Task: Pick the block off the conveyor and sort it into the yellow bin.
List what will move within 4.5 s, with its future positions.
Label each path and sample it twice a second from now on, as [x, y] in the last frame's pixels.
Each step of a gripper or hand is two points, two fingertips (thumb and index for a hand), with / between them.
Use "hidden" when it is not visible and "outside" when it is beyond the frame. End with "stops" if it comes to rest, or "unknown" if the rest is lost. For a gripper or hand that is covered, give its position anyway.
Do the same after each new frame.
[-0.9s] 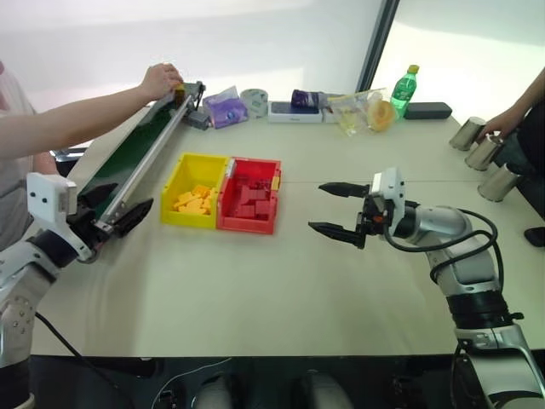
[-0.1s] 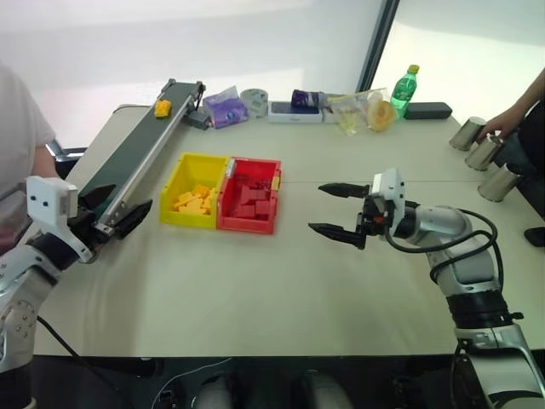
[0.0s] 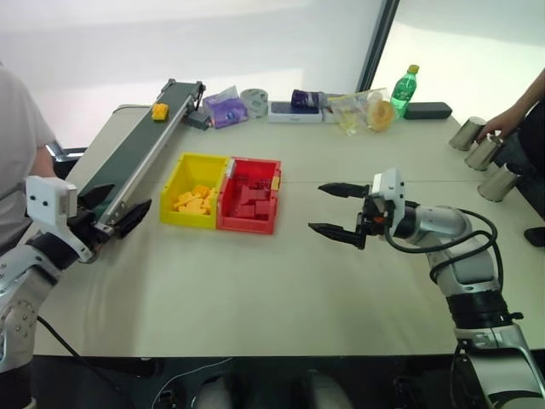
yellow toy block: [159, 112] [147, 128] [135, 144] [119, 164] [100, 187] [77, 216] [70, 229] [116, 217] [163, 204] [188, 199]
left gripper: [115, 184]/[152, 199] [87, 213]/[111, 219] [58, 242]/[70, 239] [54, 244]/[64, 238] [56, 232]/[69, 226] [61, 210]/[76, 214] [63, 222]/[84, 228] [101, 194]/[128, 199] [140, 166]/[171, 170] [155, 158]/[189, 165]
hand on the right: [497, 140]/[477, 141] [498, 141]/[477, 141] [499, 141]/[478, 142] [499, 141]/[477, 142] [499, 141]/[478, 141] outside outside outside outside [458, 203]/[449, 203]

